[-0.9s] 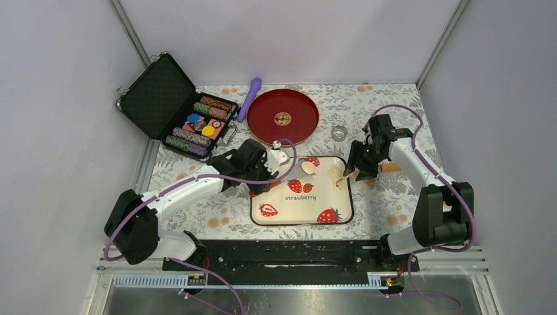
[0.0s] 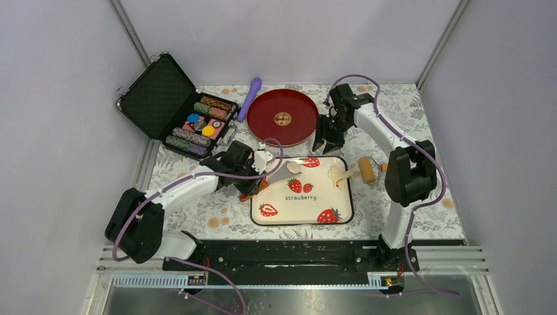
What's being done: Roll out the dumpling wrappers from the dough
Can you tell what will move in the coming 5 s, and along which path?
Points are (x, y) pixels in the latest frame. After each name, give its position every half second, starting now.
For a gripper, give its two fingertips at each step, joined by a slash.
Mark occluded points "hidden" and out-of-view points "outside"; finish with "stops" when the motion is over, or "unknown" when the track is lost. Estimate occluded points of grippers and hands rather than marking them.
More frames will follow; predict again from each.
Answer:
round red plate: (283, 117) (283, 117) (283, 117) (283, 117) (283, 117) (283, 117) (287, 126) (291, 132) (294, 137) stops
strawberry-print tray: (302, 191) (302, 191) (302, 191) (302, 191) (302, 191) (302, 191) (303, 193) (305, 199) (307, 205) stops
metal spatula with orange handle: (266, 184) (268, 185) (269, 186) (270, 186) (270, 185) (265, 186) (258, 183) (261, 178) (266, 174) (271, 167) (273, 160)
round dough wrapper: (294, 167) (296, 169) (298, 170) (298, 169) (297, 165) (295, 164) (290, 158) (291, 155) (295, 153) (298, 149) (297, 144)
irregular dough scrap: (339, 176) (339, 176) (339, 176) (339, 176) (339, 176) (339, 176) (339, 178) (341, 182) (343, 186) stops
robot's left gripper: (254, 188)/(258, 191) (254, 188)/(264, 201) (259, 188)/(267, 200) (261, 193)/(264, 198) (261, 190)/(264, 195) (256, 191)/(259, 195) (250, 188)/(254, 192) (250, 181)/(254, 185) (253, 181)/(257, 185) (264, 169)/(268, 173) (268, 164)/(272, 167)
robot's right gripper: (313, 150)/(323, 152) (314, 155)/(324, 157) (314, 156)/(325, 158) (314, 155)/(325, 158) (302, 137)/(312, 139) (288, 135)/(296, 138) (289, 151)/(297, 153) (299, 166)/(308, 168) (302, 152)/(312, 154) (298, 145)/(300, 146) (287, 138)/(287, 138)

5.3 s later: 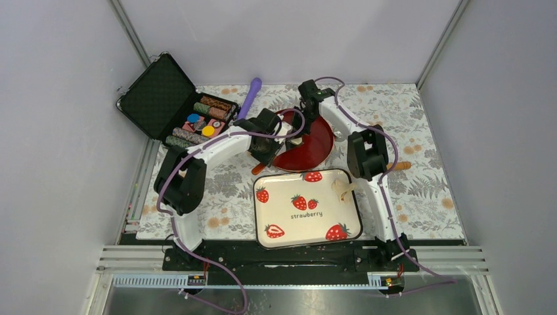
metal spatula with orange handle: (273, 156) (273, 157) (269, 155) (259, 152) (241, 150) (233, 162) (234, 176) (238, 182) stops
robot's left gripper: (265, 162)/(270, 165) (265, 163)/(269, 166) (262, 163)/(266, 166) (250, 157)/(255, 161) (231, 156)/(237, 159) (228, 178)/(233, 179) (231, 188)/(236, 188) (219, 181)/(243, 179) (213, 159)/(233, 155) (197, 152)/(220, 150) (194, 156)/(218, 155)
robot's right gripper: (287, 140)/(287, 140) (290, 143)/(290, 143) (291, 144)/(291, 144) (290, 145)/(290, 145) (291, 144)/(292, 145) (301, 141)/(317, 149) (320, 165)/(338, 174) (323, 166)/(343, 175) (355, 165)/(380, 171) (365, 173)/(389, 178) (362, 166)/(386, 168)

